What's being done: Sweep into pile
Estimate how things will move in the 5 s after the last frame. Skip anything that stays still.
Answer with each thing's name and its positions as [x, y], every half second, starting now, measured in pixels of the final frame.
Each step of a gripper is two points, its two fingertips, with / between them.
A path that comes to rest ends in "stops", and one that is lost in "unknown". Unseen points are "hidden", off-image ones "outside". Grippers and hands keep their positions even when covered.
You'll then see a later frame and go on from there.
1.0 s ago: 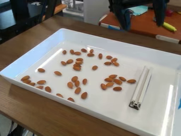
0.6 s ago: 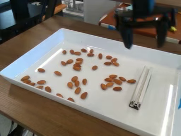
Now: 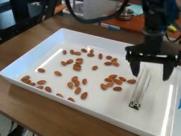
silver aluminium bar: [141, 87] [144, 88] [150, 90] [134, 85] [107, 79] [76, 71] [53, 69] [64, 66] [90, 81] [107, 96] [92, 89]
brown almonds: [80, 72] [80, 72] [80, 72] [79, 72] [75, 71] [67, 70] [57, 69] [53, 69] stops
black robot gripper: [136, 76]/[166, 80] [136, 91]/[164, 96] [142, 94]/[157, 97] [126, 89]/[141, 92] [100, 81]/[114, 85] [71, 71]/[82, 76] [47, 70]/[59, 74] [56, 66]/[68, 69] [83, 82]/[96, 86] [101, 98]/[114, 102] [86, 90]/[99, 94]

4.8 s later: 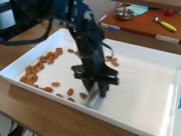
silver aluminium bar: [96, 93] [87, 83] [77, 74] [67, 65] [96, 67] [124, 71] [114, 69] [91, 63] [67, 58] [55, 55] [84, 52]
brown almonds: [53, 69] [51, 69] [49, 69] [47, 69] [46, 69] [46, 69] [45, 69] [42, 68] [38, 67] [36, 66] [36, 66]
white rectangular tray: [104, 78] [103, 79] [102, 80] stops
black robot gripper: [90, 93]/[103, 97] [80, 84]/[93, 88] [70, 75]/[83, 78] [60, 65]/[73, 68] [89, 69]/[102, 72] [118, 75]/[131, 77] [108, 73]/[120, 74] [85, 67]/[97, 68] [61, 60]/[73, 62] [49, 56]/[61, 58] [78, 54]/[91, 55]

